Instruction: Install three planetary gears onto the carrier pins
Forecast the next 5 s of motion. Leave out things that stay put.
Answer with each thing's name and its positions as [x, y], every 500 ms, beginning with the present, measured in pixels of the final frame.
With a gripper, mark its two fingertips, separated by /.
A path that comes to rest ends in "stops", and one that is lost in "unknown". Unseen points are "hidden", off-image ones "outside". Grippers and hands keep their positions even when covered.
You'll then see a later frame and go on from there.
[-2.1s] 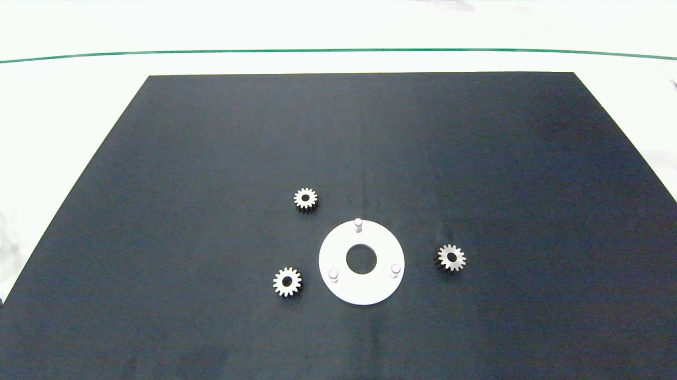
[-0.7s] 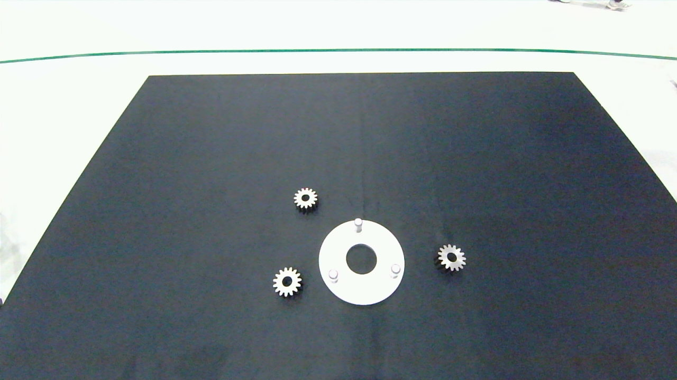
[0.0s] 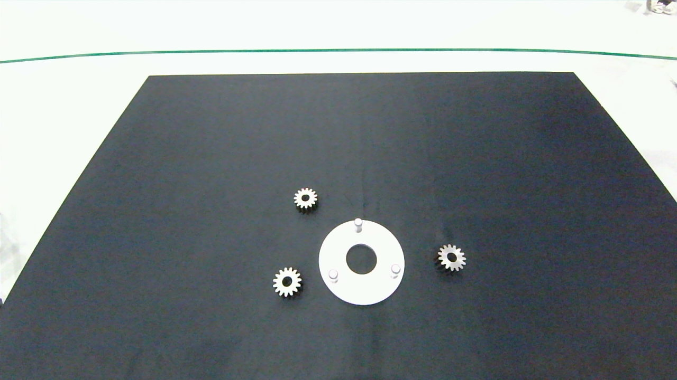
robot's left gripper: outside outside outside/[50, 230] outside/[46, 232] outside/[46, 242] outside/[46, 243] outside/[48, 233] stops
robot's right gripper: outside outside [626, 273]/outside [477, 257]/[518, 212] [428, 273]/[465, 229] [429, 275]/[465, 233] [440, 275]/[475, 237] [442, 271]/[472, 240] [443, 268]/[467, 242] [443, 264]/[460, 245] [446, 262]/[458, 249]

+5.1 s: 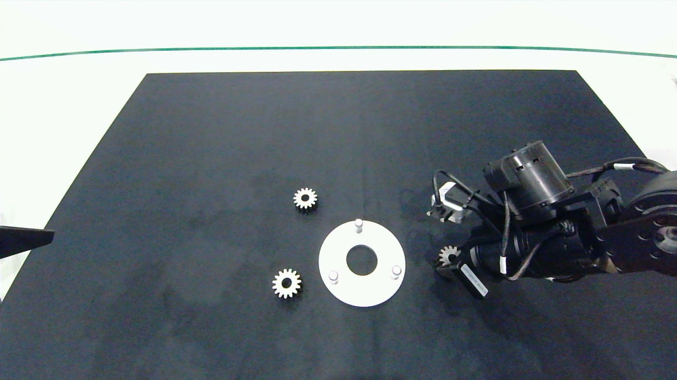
small metal gear: [449, 260] [430, 252] [411, 245] [397, 258] [394, 262] [395, 263] stops
robot's left gripper: outside/[46, 236] outside/[42, 238] outside/[38, 239] outside/[36, 241] outside/[38, 244] outside/[37, 245] outside/[37, 247] outside/[38, 252] stops
robot's right gripper: [446, 262]/[457, 249] [441, 247]/[449, 237] [410, 245]/[419, 234] [396, 259]/[404, 247] [392, 262]/[400, 250] [392, 268]/[400, 256] [393, 267]/[401, 256] stops

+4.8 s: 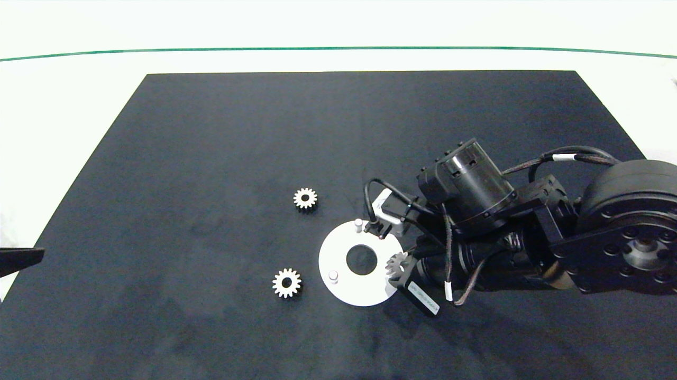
robot's left gripper: outside/[36, 254] outside/[34, 254] outside/[34, 254] outside/[33, 254] outside/[33, 256] outside/[33, 256] outside/[34, 259] [40, 230]/[111, 267] [173, 234]/[221, 294] [237, 264]/[279, 320] [252, 262]/[298, 309]
robot's right gripper: [399, 268]/[407, 256] [393, 262]/[401, 250] [394, 265]/[401, 254] [396, 270]/[403, 258] [383, 293]/[417, 241] [383, 291]/[417, 239] [399, 277]/[437, 224] [517, 261]/[570, 208] [629, 261]/outside [667, 264]/outside outside

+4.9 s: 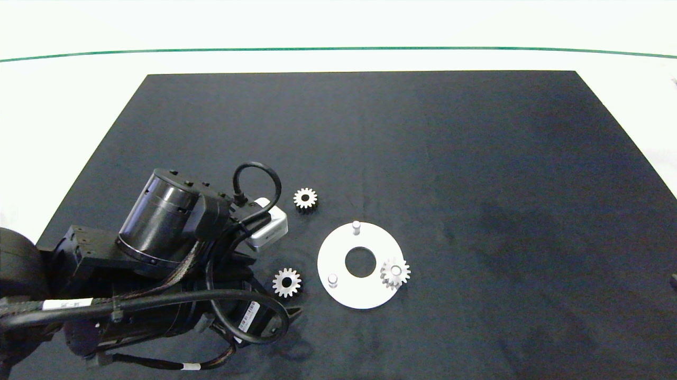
small metal gear: [287, 283] [287, 283] [287, 283] [287, 283] [287, 283] [287, 283] [290, 284] [292, 286] [297, 282] [308, 269] [324, 264]
robot's left gripper: [250, 260]/[295, 308] [261, 259]/[308, 302] [266, 261]/[313, 303] [274, 264]/[321, 305] [280, 269]/[320, 304] [281, 272]/[315, 300] [287, 271]/[313, 292] [289, 277]/[308, 293] [293, 277]/[304, 287] [299, 263]/[306, 269] [322, 256]/[329, 262]
robot's right gripper: [676, 267]/outside outside outside outside outside outside outside outside outside outside outside

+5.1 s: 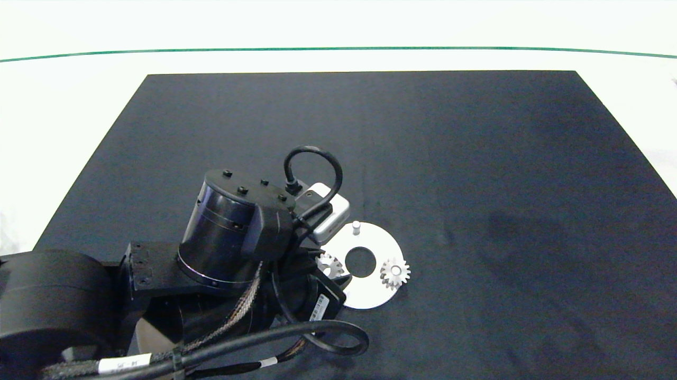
small metal gear: [329, 266] [339, 267] [333, 268] [331, 273] [332, 274] [332, 274] [332, 274] stops
robot's left gripper: [327, 260]/[334, 267] [341, 262]/[349, 269] [336, 263]/[343, 269] [333, 268]/[340, 275] [335, 268]/[341, 275] [335, 269]/[341, 275] [335, 269]/[341, 276] [317, 250]/[363, 298] [311, 237]/[359, 284] [286, 186]/[340, 215] [300, 179]/[353, 206]

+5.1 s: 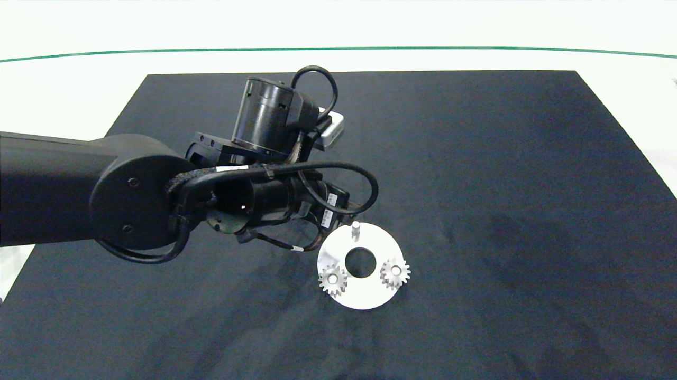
robot's left gripper: [303, 179]/[355, 206] [301, 179]/[349, 202] [274, 182]/[320, 202] [272, 187]/[318, 207] [279, 187]/[325, 207] [282, 191]/[324, 209] [285, 192]/[320, 207] [290, 196]/[318, 208] [298, 196]/[319, 206] [300, 200]/[313, 207] [303, 202]/[310, 205]

